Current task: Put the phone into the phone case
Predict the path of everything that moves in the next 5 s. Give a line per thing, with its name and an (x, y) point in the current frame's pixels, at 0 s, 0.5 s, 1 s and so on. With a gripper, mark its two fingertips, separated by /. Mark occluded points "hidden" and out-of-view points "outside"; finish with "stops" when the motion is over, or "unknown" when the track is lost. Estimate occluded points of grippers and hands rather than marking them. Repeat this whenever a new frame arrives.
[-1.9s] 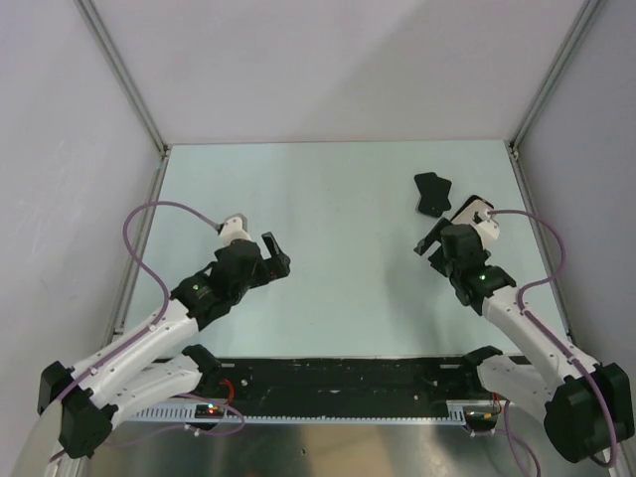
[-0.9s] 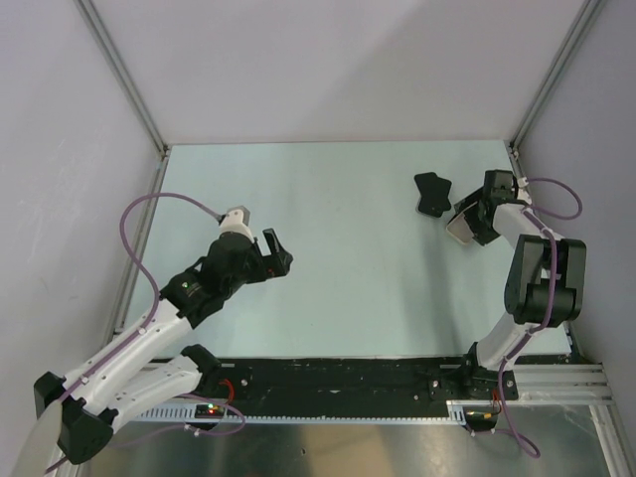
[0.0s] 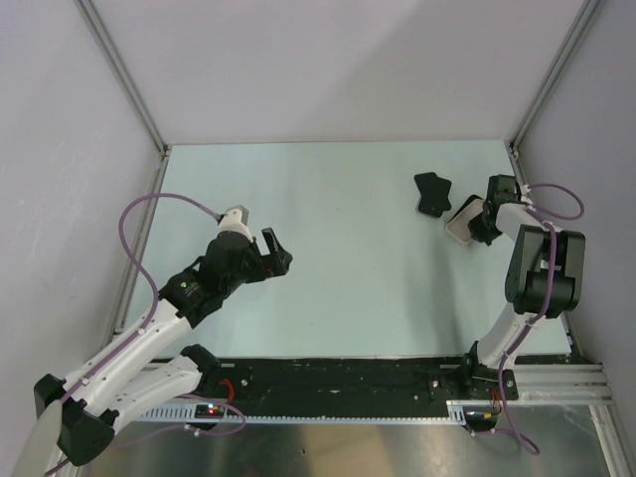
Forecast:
pale pink phone case: (468, 221) (465, 204) (359, 261) (334, 281) stops
black smartphone: (434, 197) (434, 197) (434, 197) (434, 197) (434, 197) (434, 197) (434, 197) (434, 197) (436, 197) (435, 200) (417, 218)
robot's right gripper: (476, 237)/(476, 237) (473, 221)/(473, 221) (365, 265)/(365, 265) (341, 283)/(370, 277) (407, 195)/(436, 205) (420, 180)/(448, 190) (424, 190)/(452, 199) (423, 191)/(450, 200) (427, 193)/(448, 201) (426, 197)/(447, 204) (406, 216)/(428, 224)

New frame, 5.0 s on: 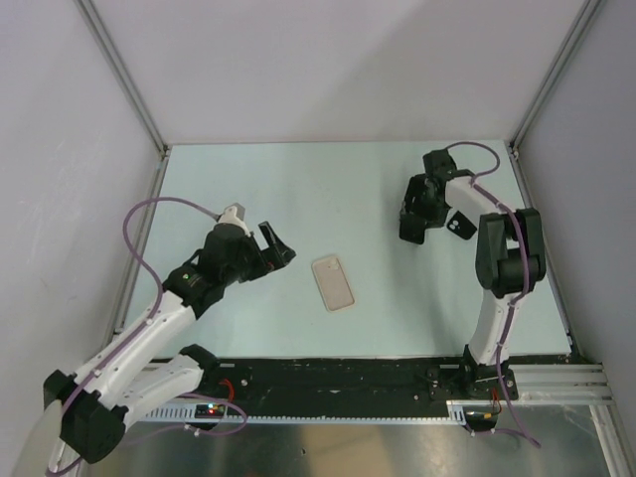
black smartphone: (415, 220) (359, 255) (346, 263) (342, 264) (339, 264) (332, 263) (327, 258) (344, 240) (346, 230) (334, 225) (323, 216)
robot's left gripper: (265, 264)/(292, 252) (300, 263)/(323, 247) (320, 259)/(337, 242) (331, 251)/(334, 248) (330, 250)/(330, 250) (325, 247)/(325, 247) (322, 245)/(322, 245) (310, 243)/(331, 224) (298, 232)/(315, 219) (307, 244)/(318, 235) (316, 241)/(322, 233)
robot's right gripper: (402, 219)/(424, 226) (349, 259)/(370, 259) (336, 262)/(356, 261) (332, 264)/(352, 262) (328, 266)/(348, 259) (331, 271)/(344, 263) (334, 264)/(336, 262) (341, 250)/(341, 250) (352, 235)/(352, 235) (338, 228)/(338, 228) (327, 220)/(327, 220)

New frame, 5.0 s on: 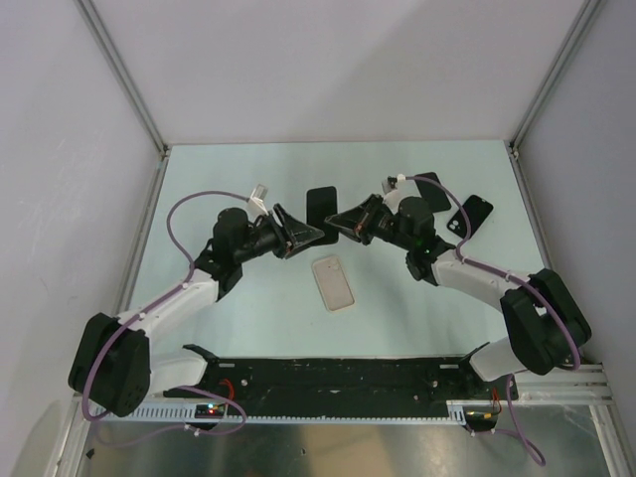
black smartphone: (322, 216) (321, 222) (324, 240) (324, 269) (319, 290) (320, 297) (320, 298) (321, 299) (322, 299) (325, 303) (340, 280)
robot's left gripper: (316, 240)/(323, 233) (320, 234)/(320, 233) (321, 254)/(321, 254) (313, 292)/(313, 292) (308, 308)/(308, 308) (308, 316)/(308, 316) (309, 313)/(309, 313) (311, 316)/(311, 316) (310, 316)/(311, 316) (311, 319)/(311, 320) (299, 279)/(319, 285)
robot's right gripper: (326, 220)/(326, 220) (325, 221)/(325, 221) (349, 198)/(356, 208) (331, 226)/(328, 230) (334, 255)/(329, 257) (331, 267)/(327, 268) (337, 277)/(332, 277) (322, 287)/(322, 281) (332, 291)/(332, 287) (331, 290)/(331, 289) (340, 279)/(340, 278)

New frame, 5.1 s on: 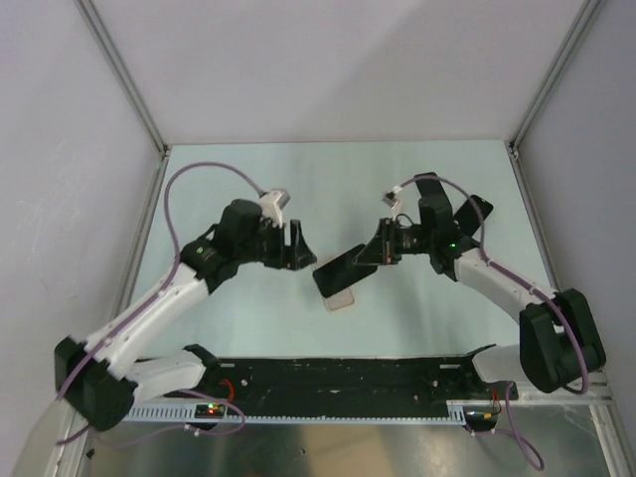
pale pink phone case: (333, 283) (333, 283) (335, 281) (345, 273) (332, 274) (331, 282) stops
black smartphone: (345, 270) (388, 252) (401, 254) (400, 254) (383, 259) (356, 268) (350, 272) (347, 276) (344, 278) (337, 279) (333, 279)
robot's left gripper: (294, 255)/(315, 259) (303, 249)/(321, 257) (316, 258)/(330, 266) (322, 261)/(322, 261) (305, 276)/(305, 276) (303, 287)/(304, 287) (303, 281)/(307, 280) (300, 289)/(300, 289) stops
robot's right gripper: (353, 261)/(353, 261) (402, 245)/(403, 246) (412, 249)/(413, 249) (414, 249)/(415, 249) (395, 255)/(396, 255) (362, 263)/(363, 263) (357, 266)/(357, 267) (355, 270)/(356, 270) (353, 272)/(354, 273) (346, 273)/(346, 274) (340, 273)/(340, 274)

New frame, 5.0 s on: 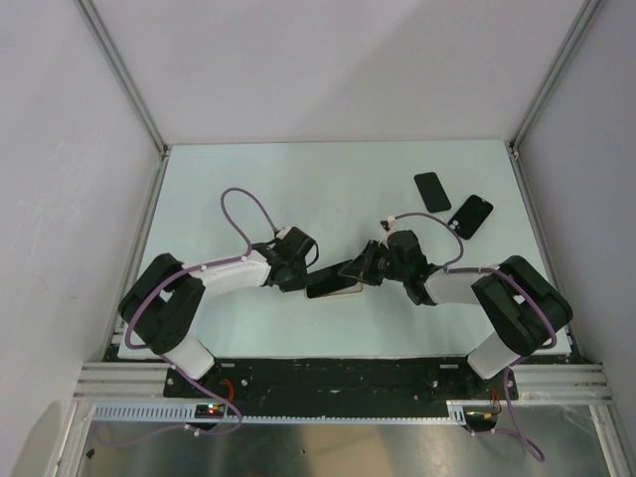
robot's right gripper: (340, 273)/(341, 273) (345, 281)/(353, 284) (356, 277)/(369, 280) (362, 285)/(368, 286) (363, 287)/(367, 287) (363, 288)/(366, 287) (364, 288)/(366, 288) (342, 289)/(342, 289) (363, 290)/(372, 290) (368, 293)/(373, 293) (366, 294)/(370, 294)

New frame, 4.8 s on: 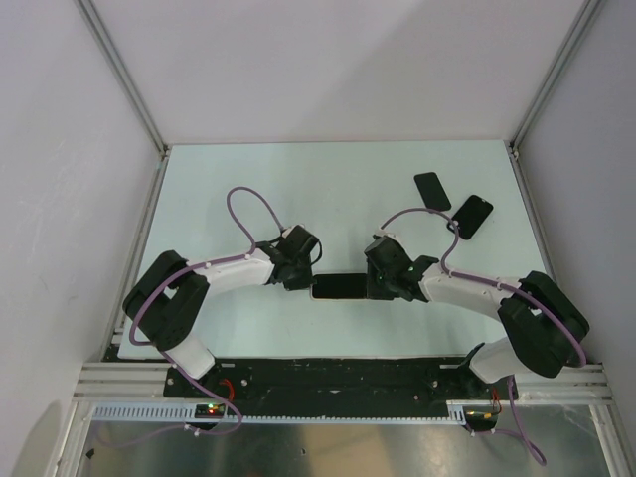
robot's left gripper: (309, 286)/(309, 286) (309, 286)/(309, 286) (309, 286)/(309, 286) (310, 285)/(310, 285) (315, 296)/(315, 296) (320, 306)/(320, 306) (315, 288)/(315, 288) (313, 279)/(313, 278) (317, 282)/(318, 282) (320, 285)/(321, 285) (322, 287)/(323, 286)
robot's right gripper: (366, 294)/(370, 294) (367, 295)/(369, 295) (368, 296)/(368, 296) (367, 287)/(373, 287) (364, 257)/(369, 257) (357, 266)/(361, 266) (359, 282)/(362, 281) (365, 277)/(373, 277) (367, 282)/(372, 281) (368, 283)/(370, 282) (359, 282)/(360, 282)

